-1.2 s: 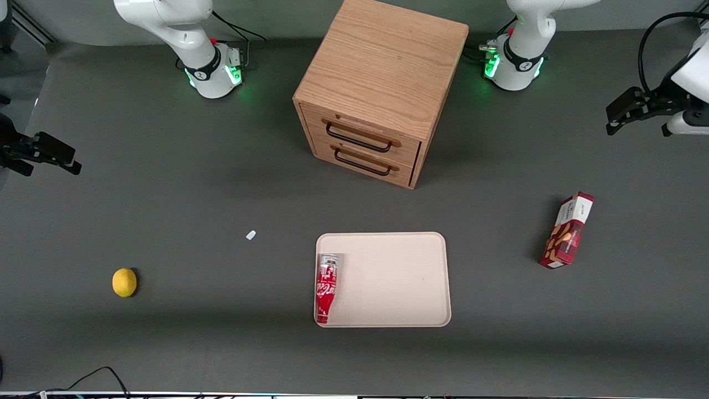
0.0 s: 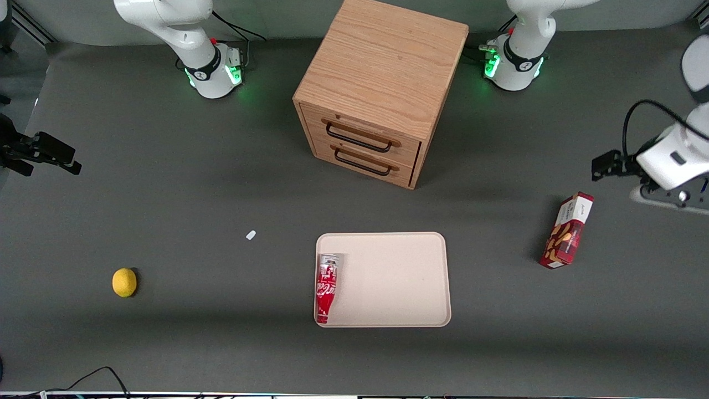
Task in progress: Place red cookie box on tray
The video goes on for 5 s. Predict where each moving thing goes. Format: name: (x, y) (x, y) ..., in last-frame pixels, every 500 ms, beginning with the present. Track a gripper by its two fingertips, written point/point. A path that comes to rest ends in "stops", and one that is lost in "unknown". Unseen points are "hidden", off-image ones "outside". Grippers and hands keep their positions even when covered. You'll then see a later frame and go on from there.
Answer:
red cookie box: (566, 231) (566, 231) (566, 231) (566, 231) (565, 230) (563, 231) (561, 232) (539, 240) (467, 262) (438, 272) (436, 274)
gripper: (594, 180)/(639, 187) (583, 213)/(620, 224) (561, 221)/(593, 234) (551, 227)/(582, 239) (556, 231)/(571, 236) (562, 231)/(569, 234) (576, 234)/(583, 236) (534, 243)/(541, 245) (455, 269)/(462, 270) (432, 278)/(438, 278) (434, 279)/(440, 279)

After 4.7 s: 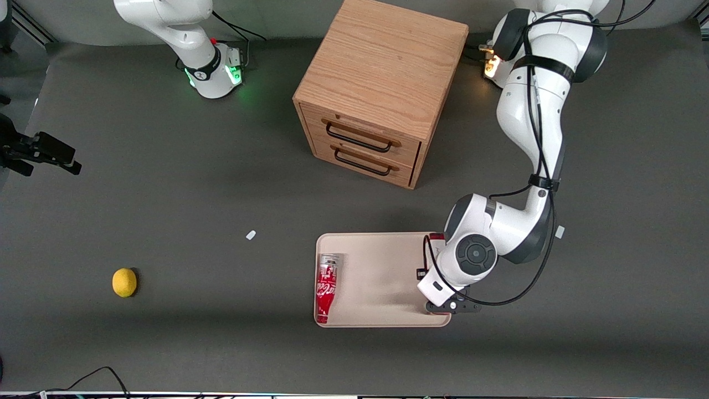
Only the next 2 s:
gripper: (434, 279)/(440, 279) (434, 279)/(440, 278) (426, 279)/(445, 279) (425, 285)/(459, 284) (488, 266)/(525, 262)

